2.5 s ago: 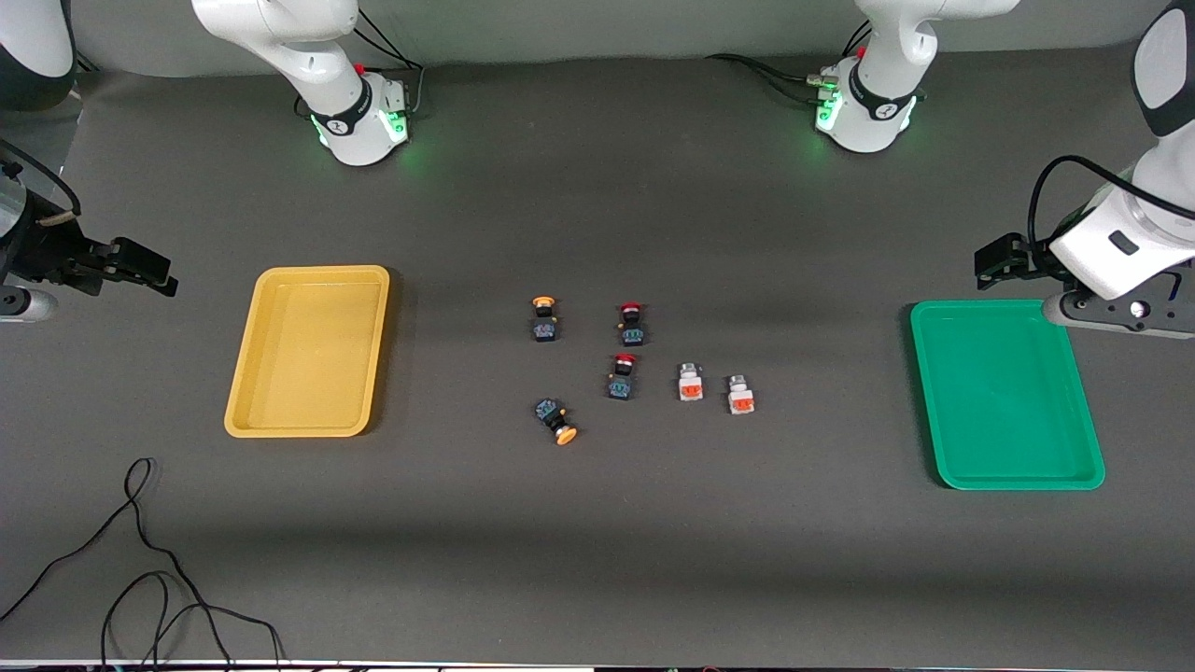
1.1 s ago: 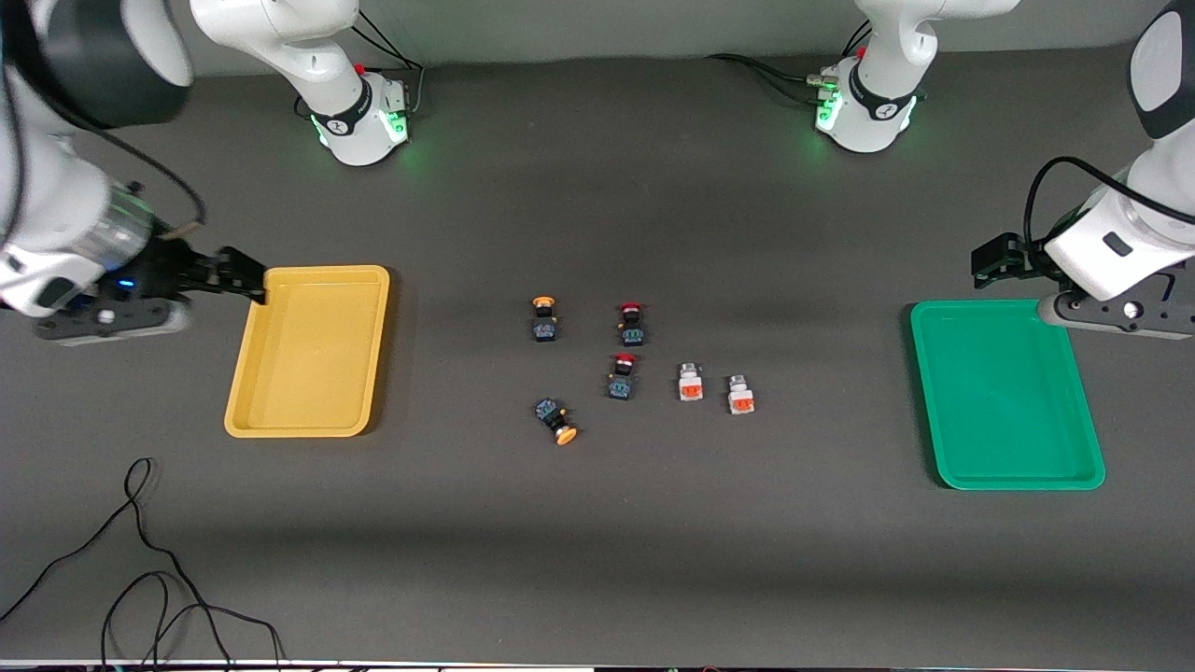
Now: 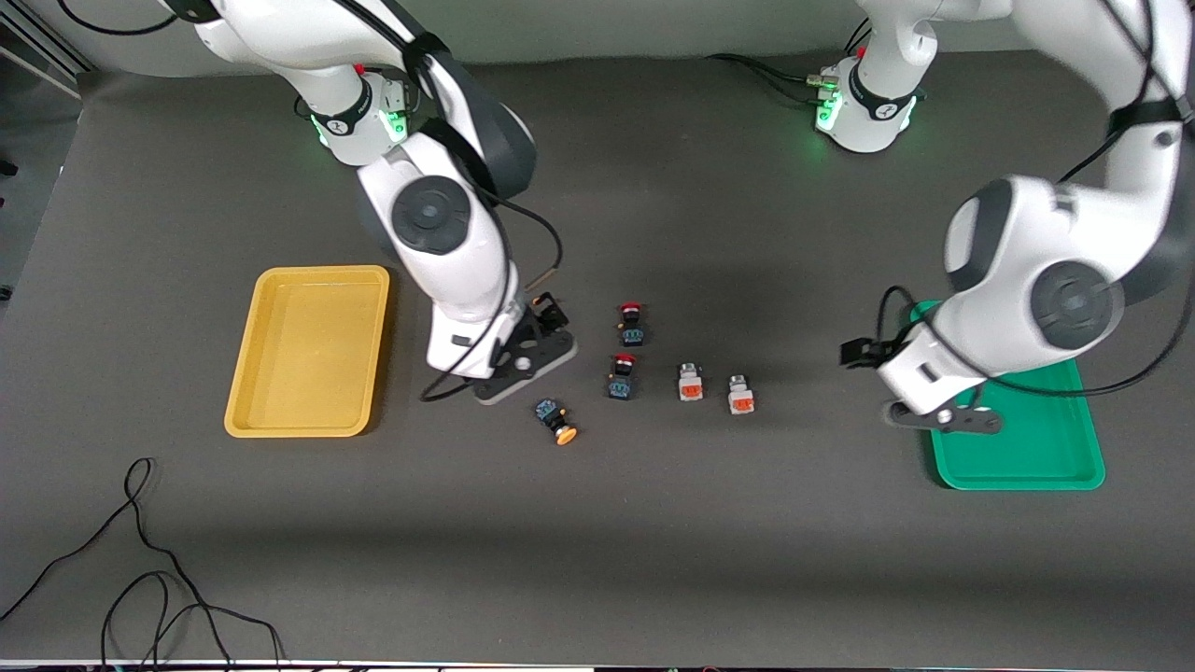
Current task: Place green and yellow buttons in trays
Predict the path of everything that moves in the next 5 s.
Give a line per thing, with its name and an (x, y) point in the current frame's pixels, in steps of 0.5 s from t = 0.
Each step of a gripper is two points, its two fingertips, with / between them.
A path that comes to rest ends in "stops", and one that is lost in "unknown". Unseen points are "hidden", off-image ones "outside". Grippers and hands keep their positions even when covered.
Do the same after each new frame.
yellow-capped black button: (555, 420) (555, 420) (555, 420) (553, 422) (551, 423) hidden hidden (237, 354) (249, 354) (271, 367) (278, 371)
white and orange button: (739, 394) (739, 394) (739, 394) hidden hidden hidden hidden (824, 359) (964, 326) (1050, 341) (1067, 358)
robot's left gripper: (852, 363)/(914, 369) (777, 394)/(831, 400) (738, 402)/(788, 405) (726, 404)/(775, 405) (721, 403)/(770, 403) (724, 403)/(751, 403) (735, 404)/(756, 404) (813, 375)/(840, 373) (963, 346)/(994, 341) (1056, 353)/(1087, 351) (1056, 371)/(1082, 371)
robot's right gripper: (492, 375)/(547, 343) (527, 415)/(575, 386) (532, 428)/(575, 401) (540, 432)/(570, 413) (542, 433)/(561, 420) (508, 410)/(531, 397) (364, 388)/(394, 379) (219, 347)/(247, 344) (242, 355)/(266, 349) (265, 369)/(286, 362) (244, 383)/(289, 368)

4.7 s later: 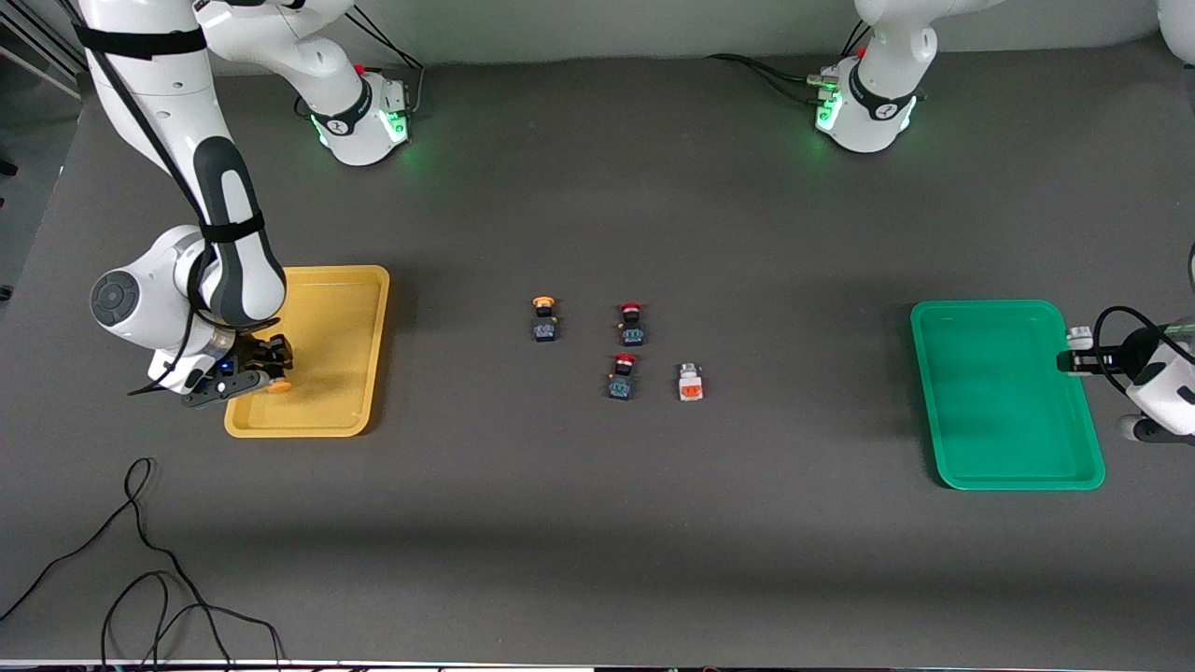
yellow-capped black button: (545, 317) (545, 317) (545, 317) (545, 317) (545, 317) (545, 317) hidden hidden hidden hidden (523, 289)
white and orange button: (1079, 345) (1060, 365) (1042, 385) (1038, 390) (1038, 391) hidden hidden (1038, 392) stops
robot's left gripper: (1062, 363)/(1091, 362) (1041, 379)/(1067, 379) (1027, 395)/(1050, 396) (1024, 394)/(1064, 396) (1028, 386)/(1073, 388) (994, 372)/(1038, 377) (888, 380)/(932, 379) (772, 381)/(816, 375) (700, 388)/(741, 382) (680, 393)/(719, 387) (666, 397)/(713, 391)
robot's right gripper: (262, 372)/(287, 364) (231, 388)/(278, 370) (203, 380)/(261, 363) (365, 338)/(426, 329) (504, 292)/(562, 287) (497, 322)/(549, 322) (518, 336)/(567, 336) (524, 338)/(563, 339) (535, 338)/(557, 338) (527, 334)/(549, 334) (467, 319)/(493, 316)

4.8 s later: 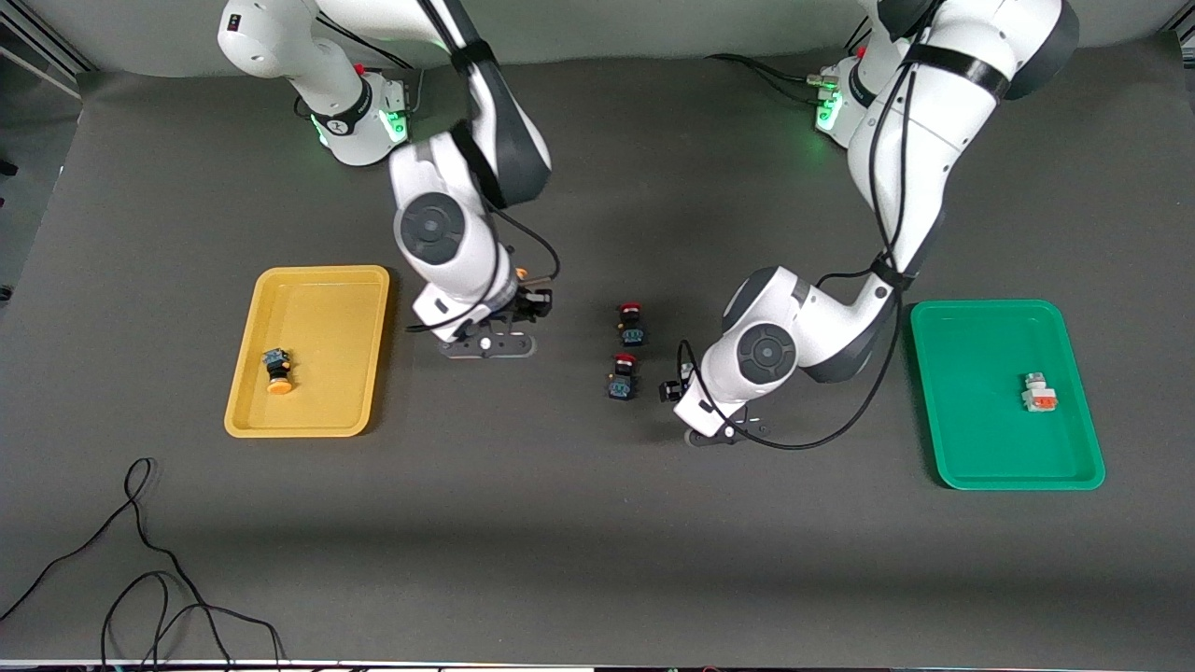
yellow-capped black button: (523, 289) hidden hidden hidden (334, 370) stops
white and orange button: (689, 383) hidden hidden (676, 385) (712, 376) (851, 355) (969, 356) (992, 373) (996, 384) (984, 391) (982, 392)
robot's left gripper: (672, 396)/(711, 391) (667, 397)/(714, 391) (665, 388)/(702, 382) (676, 391)/(697, 386) (718, 379)/(741, 372) (842, 361)/(869, 355) (965, 361)/(993, 357) (993, 376)/(1020, 375) (972, 390)/(995, 389) (967, 393)/(1000, 392) (1010, 371)/(1072, 368)
robot's right gripper: (506, 318)/(530, 317) (329, 345)/(357, 338) (251, 368)/(276, 363) (315, 383)/(335, 381) (311, 389)/(352, 385) (282, 370)/(333, 362) (246, 347)/(305, 336) (217, 330)/(281, 319) (162, 305)/(225, 292) (119, 287)/(185, 277) (113, 285)/(180, 275)

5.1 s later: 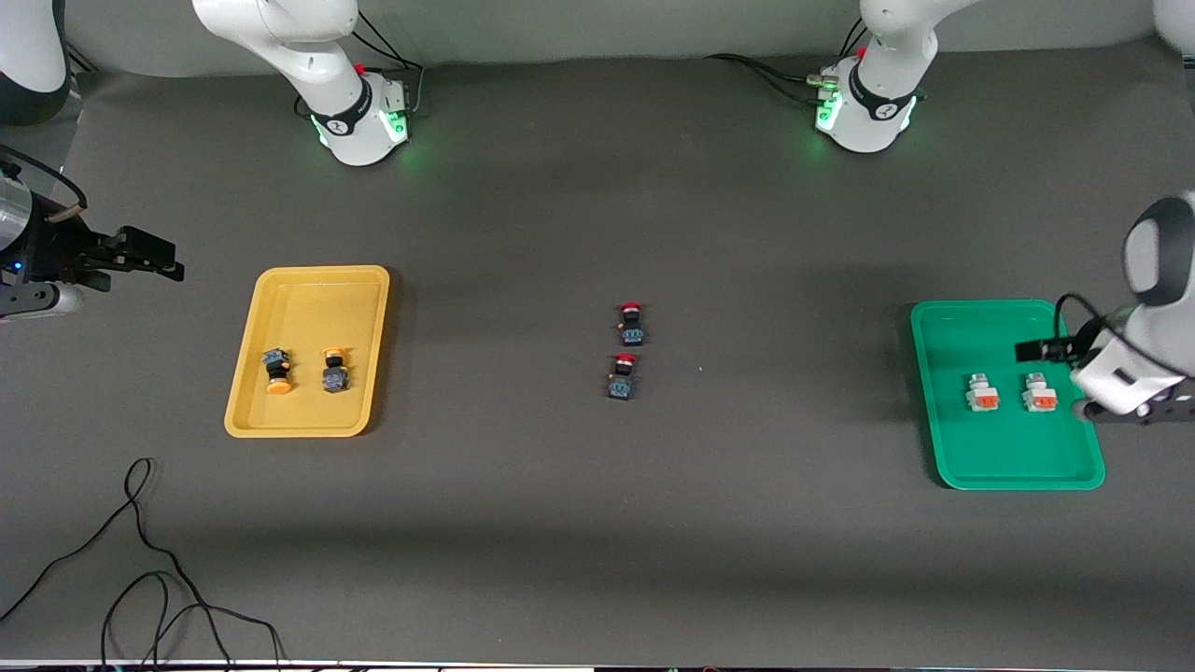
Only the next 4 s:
robot's left gripper: (1024, 355)/(1090, 352) (1069, 285)/(1149, 280) (1050, 271)/(1130, 271) (1051, 262)/(1130, 262) (1042, 263)/(1123, 262) (1030, 261)/(1116, 261) (1017, 267)/(1099, 270) (978, 282)/(1059, 292) (978, 284)/(1058, 293)

